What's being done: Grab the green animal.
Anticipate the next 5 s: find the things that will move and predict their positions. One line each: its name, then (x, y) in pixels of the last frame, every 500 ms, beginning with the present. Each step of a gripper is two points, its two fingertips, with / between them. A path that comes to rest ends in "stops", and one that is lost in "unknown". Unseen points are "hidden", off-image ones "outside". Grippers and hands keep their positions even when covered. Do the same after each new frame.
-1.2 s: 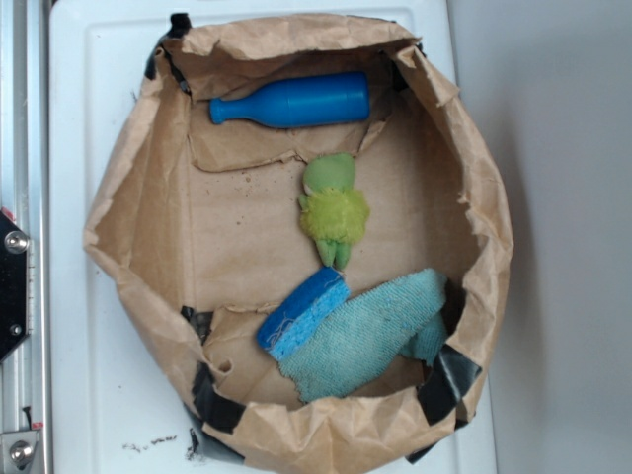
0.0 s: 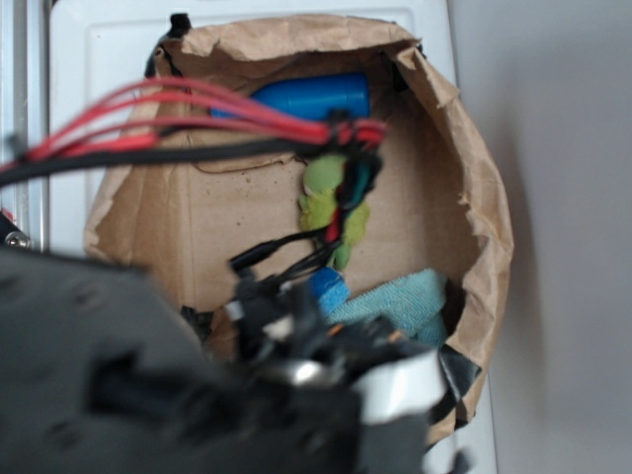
black robot gripper: (252, 405)/(276, 346) (323, 389)/(351, 330) (365, 380)/(395, 321) (348, 331)/(393, 281) (310, 225)/(383, 202) (293, 172)/(377, 169) (301, 178)/(380, 178) (303, 177)/(382, 177) (302, 183)/(378, 183) (301, 195)/(372, 197) (308, 203)/(360, 211)

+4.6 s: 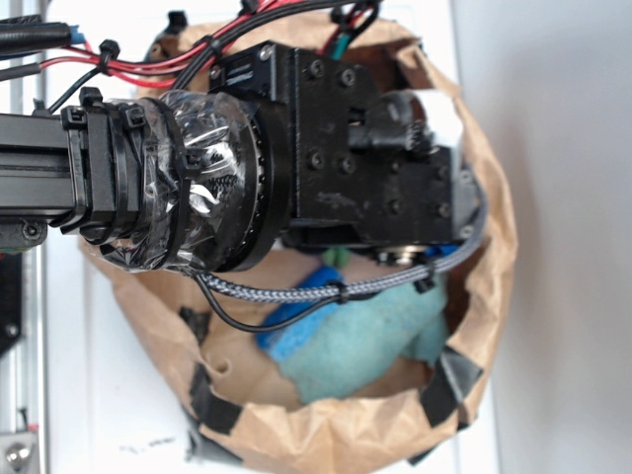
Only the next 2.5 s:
green plush animal: (334, 209) hidden hidden hidden hidden (214, 103)
black robot gripper: (301, 198)/(370, 199) (309, 205)/(358, 214) (333, 199)/(363, 207) (289, 167)/(325, 177) (245, 135)/(287, 146) (201, 103)/(250, 115)

